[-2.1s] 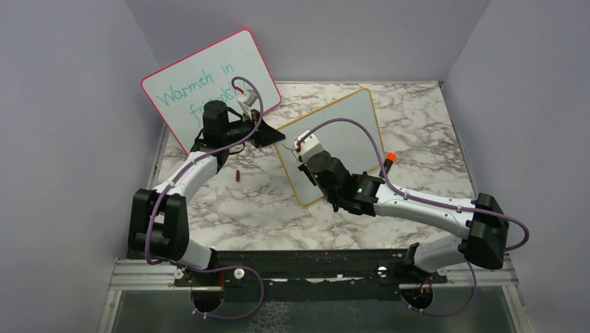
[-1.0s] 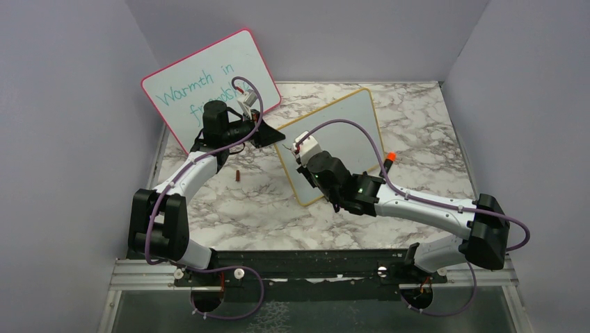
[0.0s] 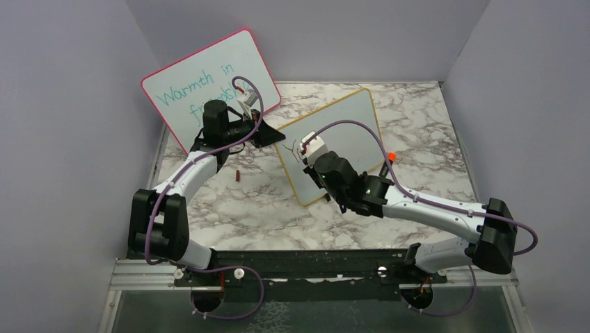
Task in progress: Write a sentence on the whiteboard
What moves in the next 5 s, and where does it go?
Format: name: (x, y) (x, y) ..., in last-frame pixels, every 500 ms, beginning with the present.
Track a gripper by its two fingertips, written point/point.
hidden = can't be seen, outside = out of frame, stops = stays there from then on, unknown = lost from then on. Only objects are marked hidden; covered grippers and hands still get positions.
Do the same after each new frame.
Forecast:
robot's right gripper: (313, 163)/(316, 161) (316, 158)/(318, 157) (317, 157)/(319, 155) (317, 160)/(319, 158) (319, 164)/(321, 162) (320, 166)/(323, 164) (324, 164)/(326, 162) (324, 158)/(327, 157) stops

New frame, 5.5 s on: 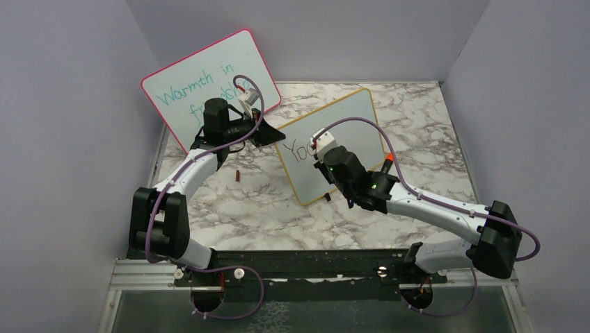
white marker with red tip: (316, 157) (317, 159) (322, 157) (326, 150) (326, 148) (326, 148) (326, 148) (327, 148) (328, 147) (330, 151) (331, 153)
robot's right gripper: (326, 160)/(328, 159) (327, 162)/(329, 160) (331, 161)/(333, 159) (332, 150)/(335, 148) (329, 149)/(332, 147) (328, 147)/(331, 146) (328, 151)/(331, 149) (333, 150)/(336, 148) (334, 150)/(336, 149) (337, 156)/(339, 155) (338, 158)/(340, 157)

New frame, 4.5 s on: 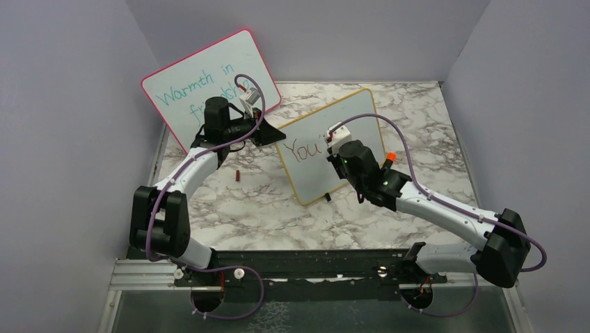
white marker with red tip: (330, 151) (331, 153) (330, 150) (331, 147) (336, 144) (337, 147) (338, 146) stops

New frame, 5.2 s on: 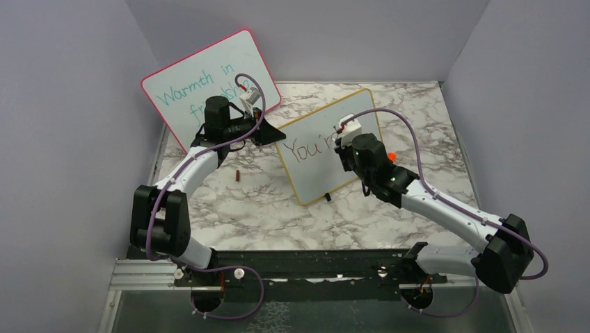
white marker with red tip: (337, 143) (338, 145) (342, 146) (347, 145) (355, 145) (365, 141) (353, 153) (334, 172) (318, 181) (316, 181) (314, 182)
robot's right gripper: (339, 149)/(342, 148) (341, 153)/(344, 152) (346, 154)/(349, 153) (348, 152)/(351, 151) (357, 150)/(360, 149) (365, 142)/(367, 141) (352, 152)/(354, 150) (332, 172)/(335, 170) (319, 180)/(321, 178) stops

